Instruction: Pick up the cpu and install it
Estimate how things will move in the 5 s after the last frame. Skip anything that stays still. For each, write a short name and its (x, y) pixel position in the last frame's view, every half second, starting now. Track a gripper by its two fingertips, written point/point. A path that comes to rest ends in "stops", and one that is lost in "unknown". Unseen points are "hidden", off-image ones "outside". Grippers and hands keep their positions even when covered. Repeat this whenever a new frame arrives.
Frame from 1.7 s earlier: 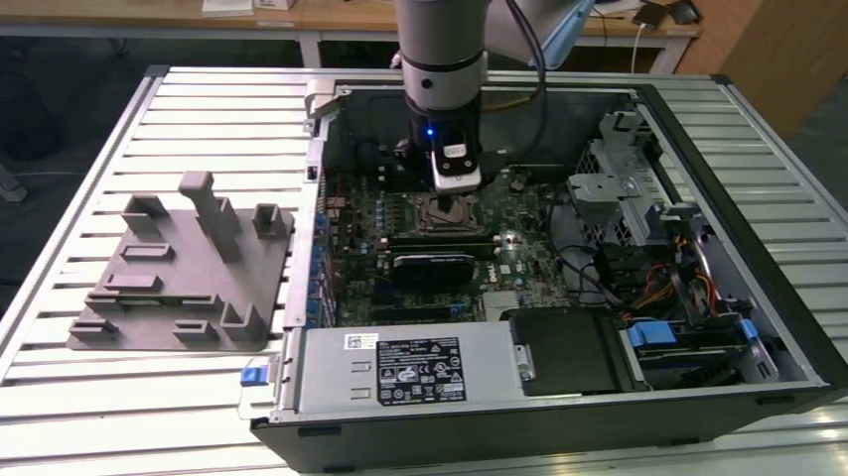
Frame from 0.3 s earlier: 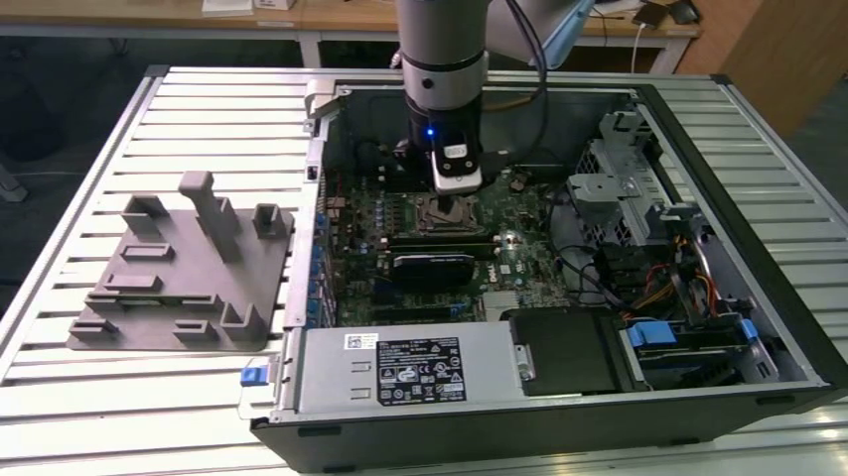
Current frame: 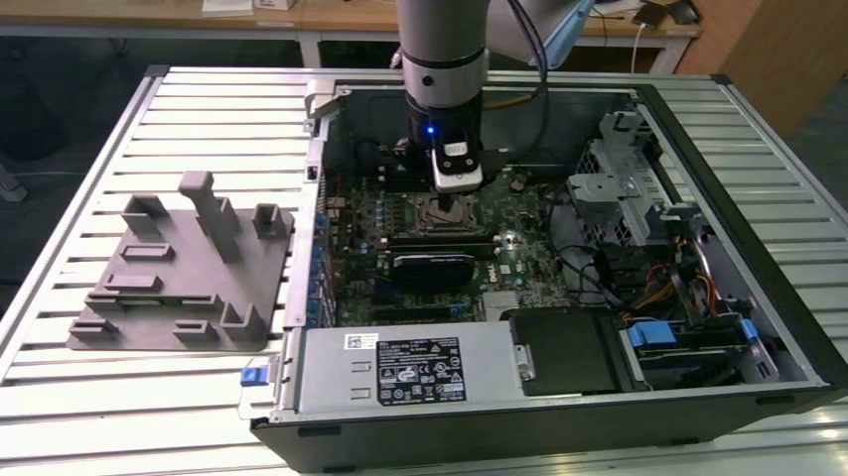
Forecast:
gripper: (446, 211)/(446, 211) (447, 213)/(446, 213) (448, 219)/(447, 219) (449, 222)/(448, 222) (448, 223)/(448, 223) (447, 223)/(446, 223) (442, 225)/(441, 225) (439, 229)/(439, 229) (436, 232)/(436, 232) stops

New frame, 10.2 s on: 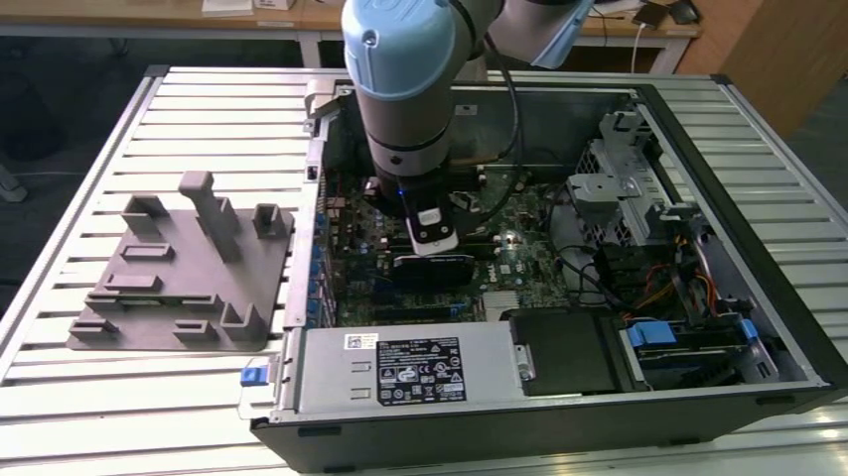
gripper: (419, 236)/(419, 236) (418, 235)/(418, 235) (418, 233)/(418, 233) (418, 232)/(417, 232) (418, 232)/(417, 232) (418, 229)/(417, 229) (418, 225)/(418, 224) (419, 219)/(418, 219) (419, 214)/(419, 214) (420, 209)/(419, 209) (421, 207)/(420, 207)

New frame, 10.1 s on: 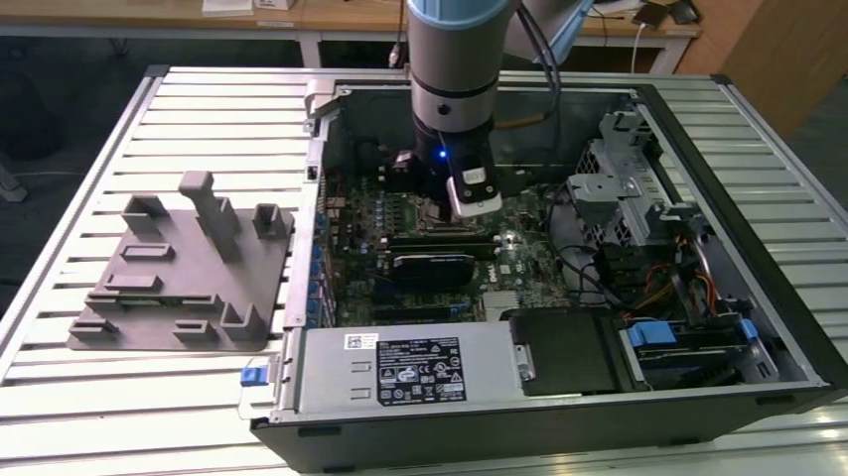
gripper: (446, 220)/(446, 220) (443, 223)/(443, 222) (437, 225)/(437, 225) (435, 229)/(435, 229) (433, 232)/(432, 232) (430, 234)/(429, 234) (427, 235)/(427, 235) (424, 236)/(424, 236) stops

